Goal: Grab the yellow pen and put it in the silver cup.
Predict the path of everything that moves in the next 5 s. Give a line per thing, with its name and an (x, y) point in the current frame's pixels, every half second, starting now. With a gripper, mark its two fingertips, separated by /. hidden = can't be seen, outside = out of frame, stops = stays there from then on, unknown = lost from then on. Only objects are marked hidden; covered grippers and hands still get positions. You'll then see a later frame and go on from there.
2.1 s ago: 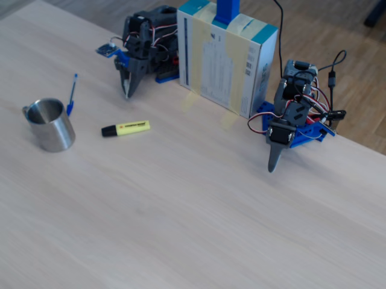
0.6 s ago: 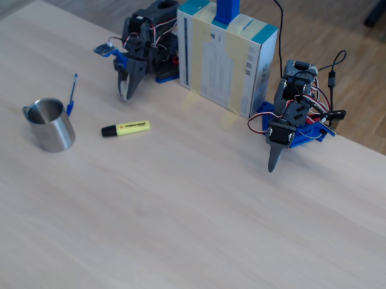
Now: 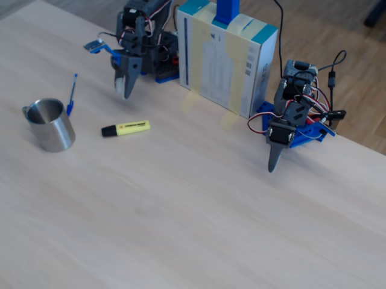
gripper: (121, 103)/(122, 100) (122, 110)/(123, 106) (126, 118)/(127, 113) (127, 130)/(127, 124) (128, 137)/(129, 132) (125, 140)/(126, 134) (123, 143)/(125, 137) (123, 141)/(124, 135) (121, 139)/(123, 133) stops

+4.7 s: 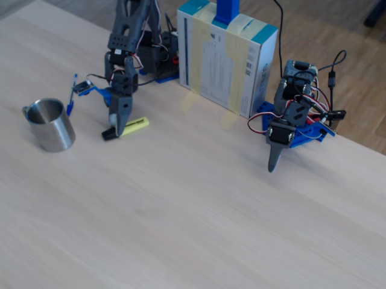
yellow highlighter pen: (125, 129) (125, 127) (125, 127) (126, 127) (128, 126) (130, 125) (130, 125) (131, 123) (124, 117) (117, 109) (110, 99)
gripper: (121, 139)/(123, 133) (120, 138)/(122, 134) (120, 138)/(122, 134) (121, 137)/(122, 134) (119, 135)/(120, 133) (120, 133)/(121, 131) (120, 132)/(121, 131) (118, 131)/(118, 130) (110, 120)/(111, 120) (107, 108)/(107, 108) (99, 90)/(99, 92)

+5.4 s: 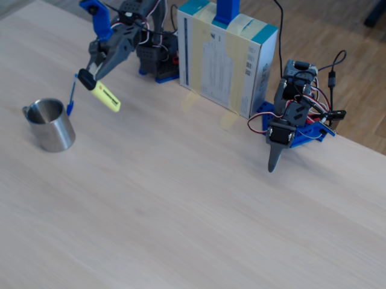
yellow highlighter pen: (99, 90) (75, 69) (60, 55) (41, 47) (25, 56) (15, 67) (15, 71) (18, 73) (31, 74) (40, 81) (46, 87)
gripper: (92, 75)/(90, 77) (73, 48)/(70, 50) (60, 34)/(57, 36) (38, 26)/(36, 27) (19, 51)/(17, 52) (7, 50)/(5, 51) (3, 58)/(2, 58) (10, 63)/(9, 63) (23, 64)/(22, 64) (32, 74)/(31, 74) (39, 80)/(38, 80)

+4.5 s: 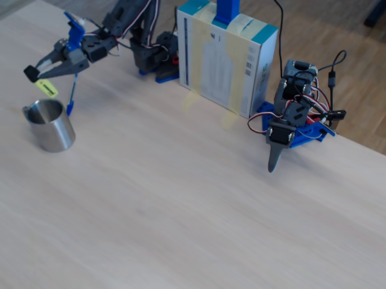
yellow highlighter pen: (40, 81) (46, 87) (44, 82) (39, 68) (38, 50) (40, 49) (37, 61) (38, 82) (41, 94) (42, 99) (45, 103)
gripper: (32, 74)/(31, 74) (39, 80)/(38, 80) (37, 76)/(36, 77) (34, 56)/(32, 56) (37, 30)/(35, 31) (40, 25)/(38, 27) (32, 41)/(30, 43) (32, 67)/(31, 68) (34, 82)/(33, 83) (33, 87)/(32, 88) (37, 92)/(36, 93)

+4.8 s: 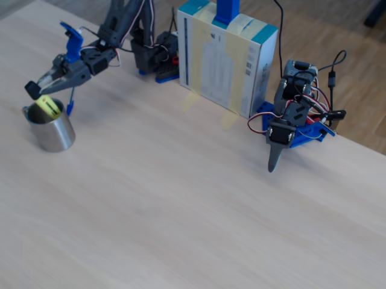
yellow highlighter pen: (43, 101) (48, 105) (52, 109) (53, 110) (54, 111) (47, 114) (48, 122) stops
gripper: (35, 90)/(34, 91) (39, 96)/(38, 96) (46, 101)/(45, 101) (47, 101)/(46, 102) (47, 101)/(46, 102) (50, 105)/(47, 106) (50, 105)/(47, 106) (49, 104)/(46, 105) (59, 89)/(54, 93) (68, 84)/(61, 88) (77, 94)/(72, 96)

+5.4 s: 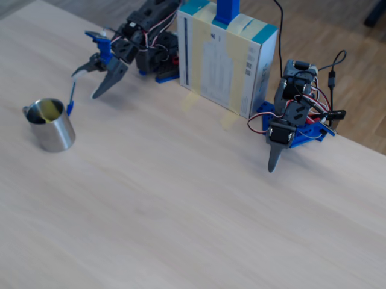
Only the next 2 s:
gripper: (88, 98)/(84, 97) (100, 96)/(98, 92) (118, 98)/(118, 89) (118, 97)/(118, 97) (118, 97)/(118, 97)

